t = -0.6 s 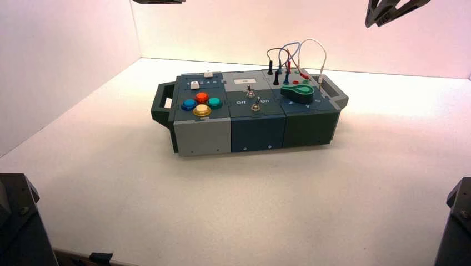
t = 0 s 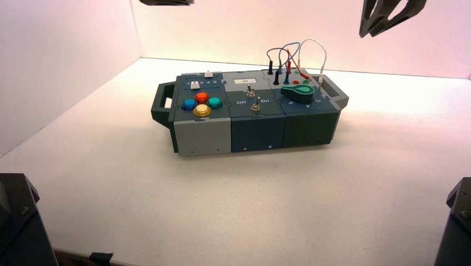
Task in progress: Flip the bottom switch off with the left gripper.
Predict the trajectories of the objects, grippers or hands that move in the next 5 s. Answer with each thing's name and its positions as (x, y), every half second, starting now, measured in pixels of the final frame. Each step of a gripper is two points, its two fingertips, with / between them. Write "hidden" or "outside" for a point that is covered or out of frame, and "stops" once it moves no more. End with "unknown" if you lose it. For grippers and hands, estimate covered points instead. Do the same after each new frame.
left gripper: (189, 5)/(194, 3) (200, 11)/(205, 8) (211, 16)/(216, 14) (215, 18)/(220, 15) (254, 46)/(259, 44) (267, 68)/(270, 66) (272, 88)/(275, 85) (272, 99)/(274, 96) (263, 100)/(266, 98) (262, 103)/(266, 101) (259, 102)/(262, 101)
right gripper: (361, 37)/(372, 37) (349, 58)/(360, 58) (337, 79)/(347, 79) (331, 93)/(341, 93) (330, 96)/(340, 96) stops

